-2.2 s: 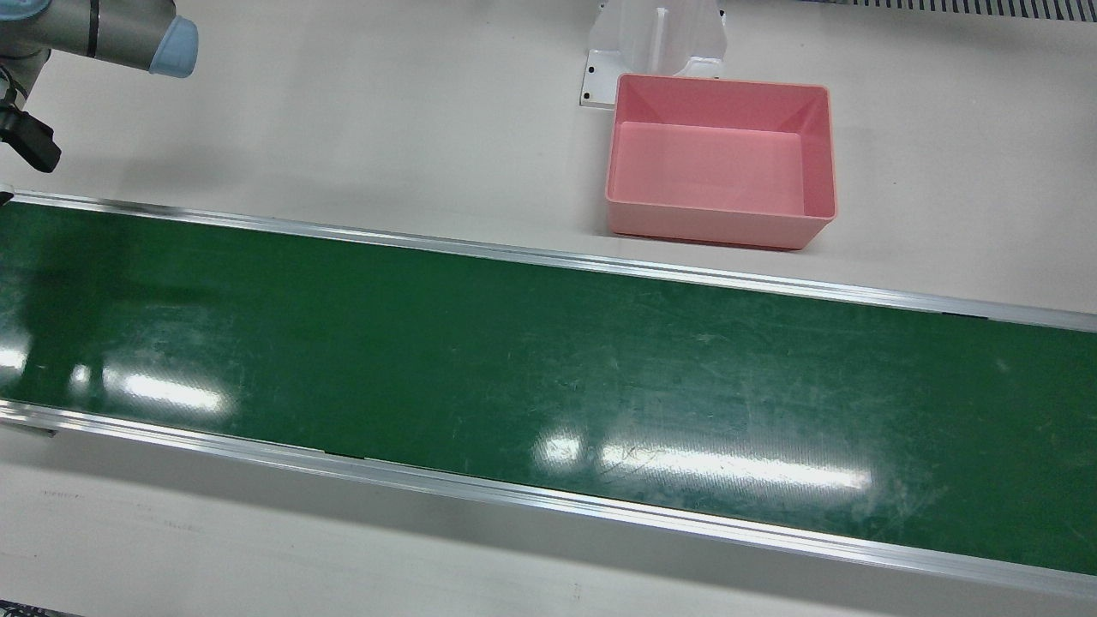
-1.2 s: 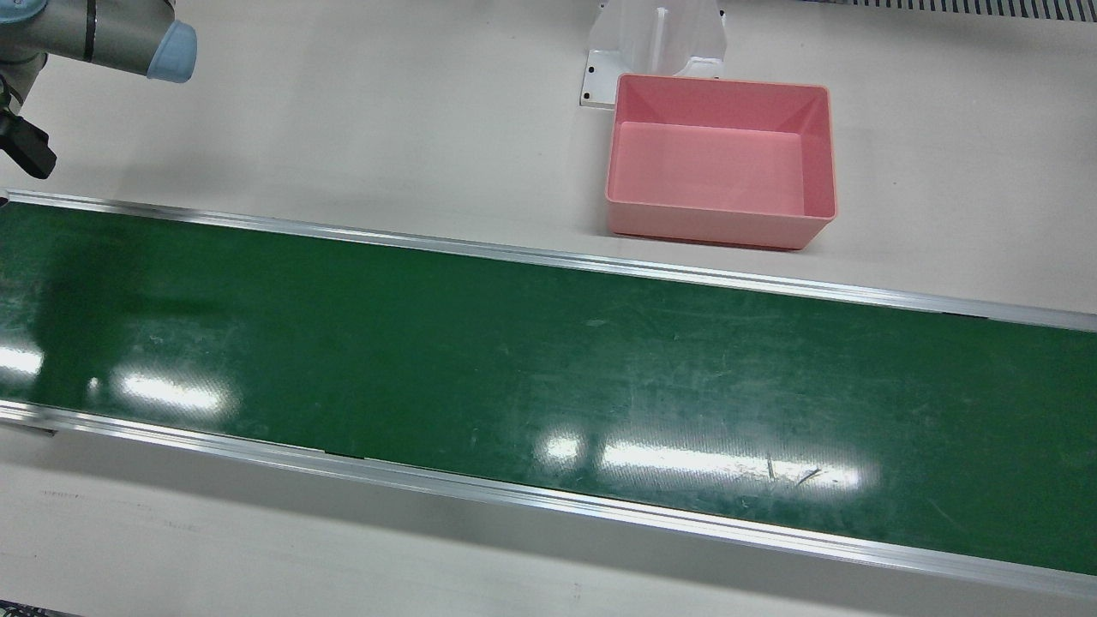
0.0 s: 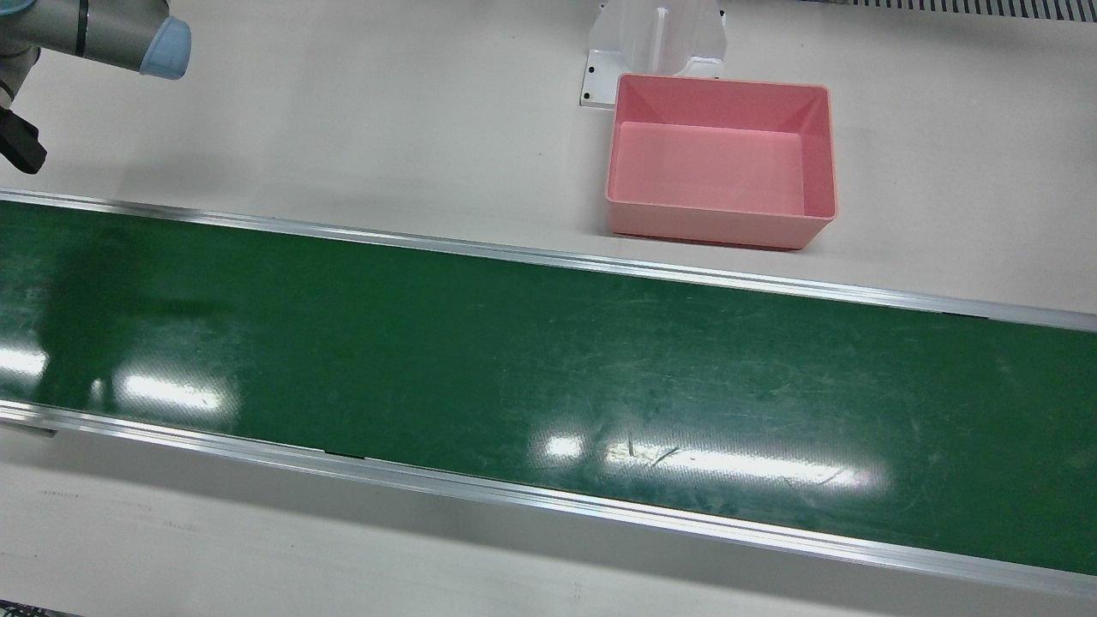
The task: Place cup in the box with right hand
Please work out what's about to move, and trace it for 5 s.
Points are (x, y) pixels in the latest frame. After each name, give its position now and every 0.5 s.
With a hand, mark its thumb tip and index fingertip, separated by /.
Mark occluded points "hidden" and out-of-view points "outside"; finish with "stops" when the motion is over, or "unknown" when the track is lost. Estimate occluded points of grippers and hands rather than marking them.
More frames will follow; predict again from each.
light blue plastic cup: hidden hidden hidden hidden (1095, 440) (1067, 432) (1036, 423) (1003, 414) (937, 405) (870, 395) (807, 386)

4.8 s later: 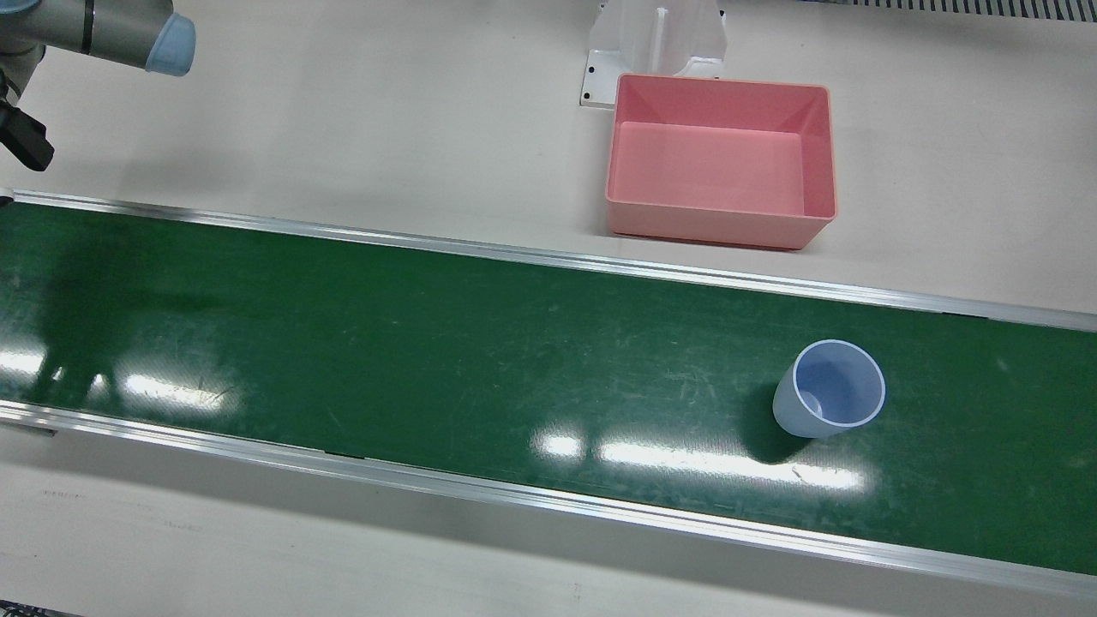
light blue plastic cup: (830, 389) (773, 381) (716, 372) (660, 364) (604, 357) (555, 351) (510, 345) (470, 339) (426, 333) (384, 328) (343, 323)
white five-fingered robot hand: outside outside outside (17, 198)/(0, 314) (17, 201)/(0, 318) (16, 204)/(0, 320) (14, 206)/(0, 323) (18, 207)/(0, 326) (34, 209)/(0, 327) (48, 211)/(0, 329) (59, 213)/(0, 331)

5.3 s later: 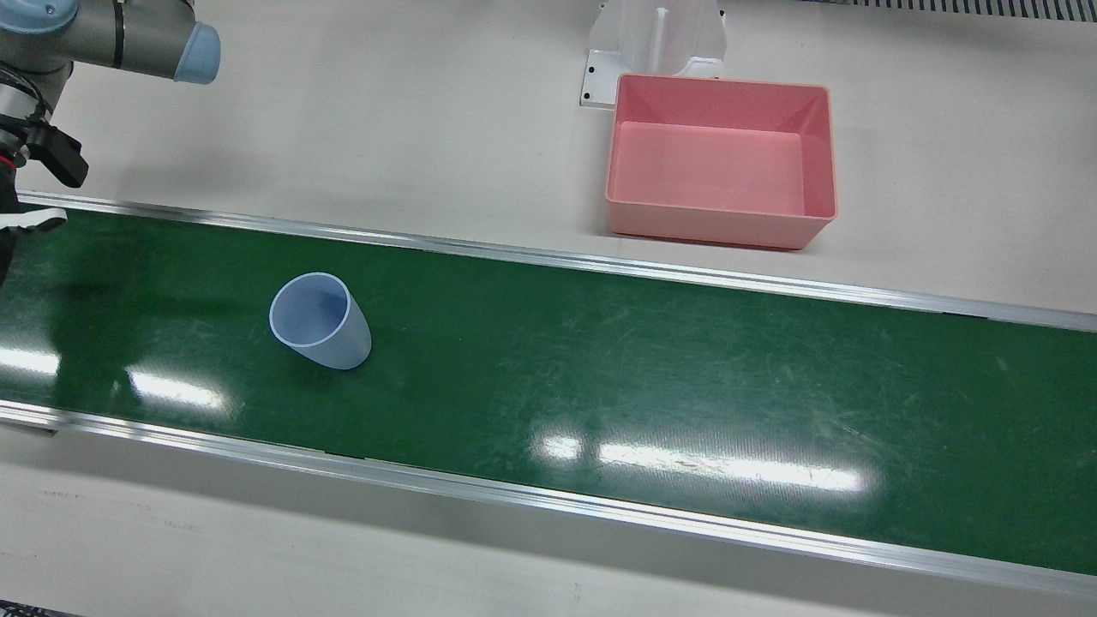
light blue plastic cup: (321, 320) (257, 312) (193, 303) (152, 297) (128, 293) (118, 290) (116, 277) (197, 224) (476, 80) (571, 52) (652, 30)
white five-fingered robot hand: (65, 214)/(0, 333) (119, 221)/(54, 341) (172, 227)/(107, 350) (198, 232)/(132, 356) (203, 236)/(137, 359) (195, 242)/(140, 348) (178, 243)/(156, 324) (245, 196)/(253, 263) (509, 40)/(541, 116) (598, 26)/(637, 83) (672, 13)/(719, 55)

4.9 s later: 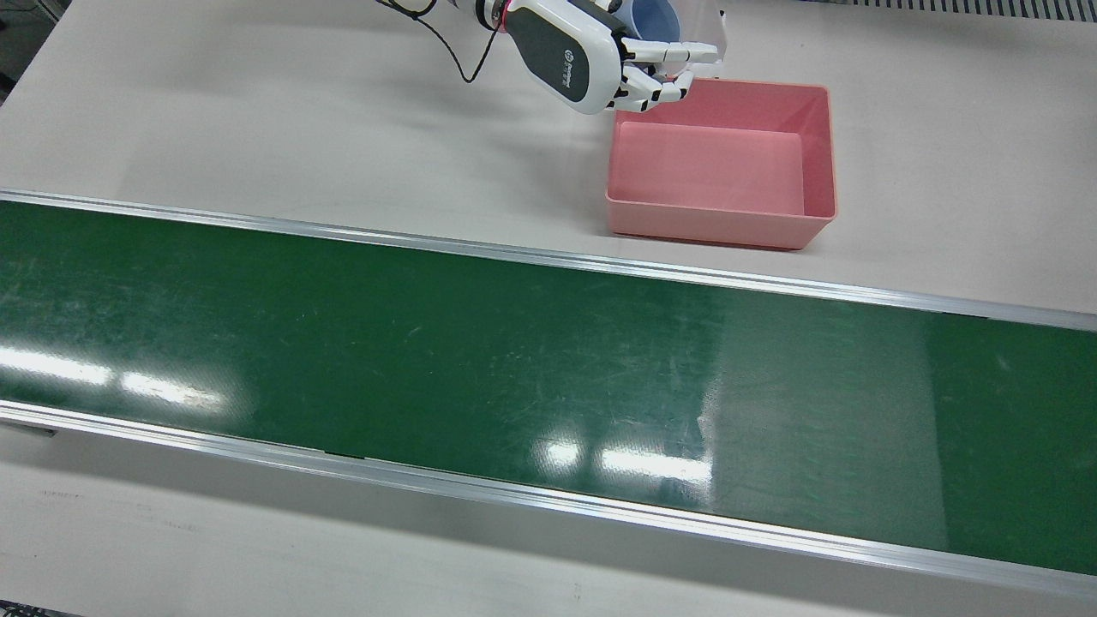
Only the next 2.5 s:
light blue plastic cup: (651, 29) (658, 35) (697, 99) (736, 162) (760, 201) (761, 202)
white five-fingered robot hand: (672, 14)/(718, 55) (671, 7)/(721, 55) (646, 5)/(668, 51) (620, 3)/(615, 48) (477, 45)/(448, 101) (155, 152)/(110, 236)

